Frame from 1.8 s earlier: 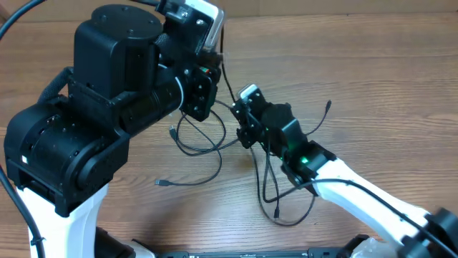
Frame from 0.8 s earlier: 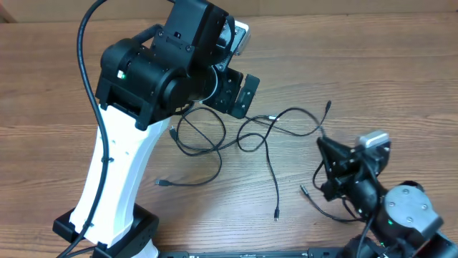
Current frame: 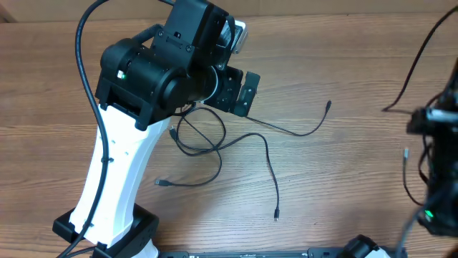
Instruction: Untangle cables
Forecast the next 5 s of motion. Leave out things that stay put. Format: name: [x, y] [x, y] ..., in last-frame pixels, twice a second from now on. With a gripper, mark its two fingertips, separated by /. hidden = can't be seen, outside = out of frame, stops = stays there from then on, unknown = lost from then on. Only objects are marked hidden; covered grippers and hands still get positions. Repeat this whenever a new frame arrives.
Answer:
black cable with silver plug: [422, 118] [439, 120] [449, 120] hidden [454, 151] [453, 154] [453, 156] stops
robot's right gripper: outside outside outside outside outside outside outside [395, 94]/[432, 123] [374, 160]/[418, 179] [339, 184]/[372, 203] [334, 159]/[359, 180]

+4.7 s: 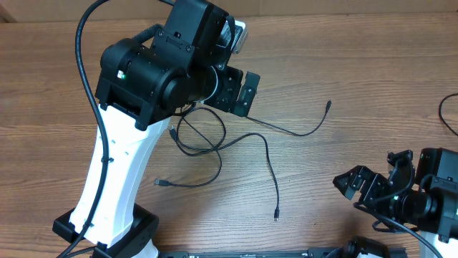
thin black USB cable: [232, 136] [232, 136] [232, 136] [232, 136] [232, 136] [232, 136] [232, 136] [232, 136] [232, 136] [232, 136] [273, 95]
robot's left gripper: [210, 79]/[254, 93] [210, 79]/[254, 93] [210, 78]/[254, 93] [207, 75]/[252, 90] [139, 64]/[186, 55] [106, 92]/[155, 80] [78, 143]/[127, 122] [80, 159]/[127, 137] stops
robot's right gripper: [335, 186]/[366, 205] [331, 160]/[352, 184] [323, 170]/[342, 196] [314, 165]/[327, 188] [315, 157]/[327, 177] [309, 141]/[320, 149] [258, 149]/[280, 147] [211, 138]/[238, 126] [190, 142]/[213, 126] [196, 137]/[208, 128] [225, 74]/[225, 74]

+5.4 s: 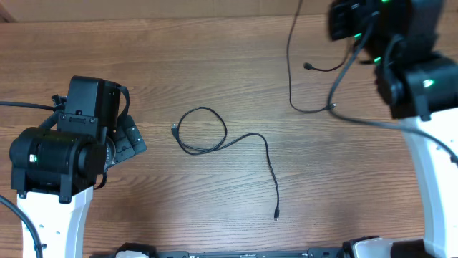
thin black USB cable: [315, 54] [372, 39] [385, 72] [383, 74] [379, 80] [382, 85] [387, 82] [393, 79] [396, 77] stops
robot's right gripper: outside outside [389, 58]/[421, 65] [372, 57]/[403, 67] [330, 61]/[359, 67] [337, 80]/[363, 85] [343, 97]/[362, 100] [368, 75]/[368, 75] [369, 55]/[400, 63] [379, 79]/[405, 101] [387, 123]/[391, 126]

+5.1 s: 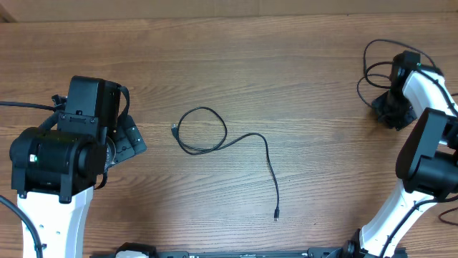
thin black USB cable: [396, 75] [396, 72] [393, 62] stops
robot's right gripper: [387, 124]/[391, 127] [401, 112]/[401, 112] [391, 86]/[393, 89] [427, 35]/[434, 40] [382, 92]/[388, 97] [306, 124]/[317, 131] [278, 149]/[288, 157] [238, 136]/[260, 153] [220, 140]/[245, 155] [220, 128]/[248, 140] [216, 124]/[247, 131]

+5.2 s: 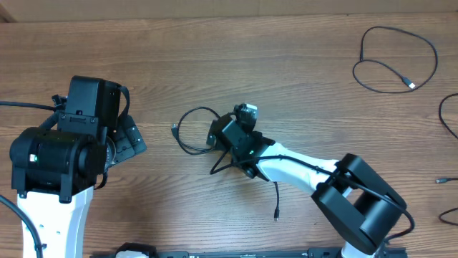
looped black USB cable: [225, 149] [225, 148] [234, 142] [252, 136] [266, 140] [266, 140] [266, 140] [267, 141] [301, 81] [312, 72] [313, 75]
robot's right gripper: [216, 130]/[247, 135] [212, 137]/[243, 141] [232, 137]/[239, 138] [259, 139]/[259, 139] [267, 145]/[281, 147] [260, 144]/[281, 149] [267, 150]/[278, 154] [273, 146]/[273, 146] [288, 26]/[288, 26] [337, 11]/[338, 11] [316, 51]/[350, 52]

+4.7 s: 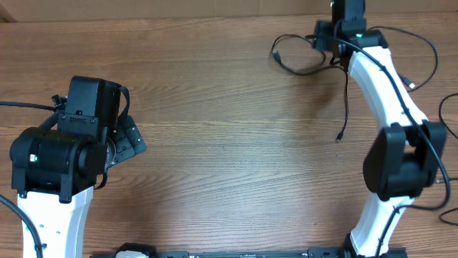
robot's right gripper: [321, 37]/[347, 38] [321, 47]/[358, 50] [358, 74]/[406, 82] [382, 132]/[437, 143] [385, 155]/[442, 166] [386, 155]/[442, 166] [381, 141]/[436, 153] [390, 145]/[443, 155] [386, 144]/[434, 151] [362, 134]/[402, 139] [345, 138]/[381, 143]

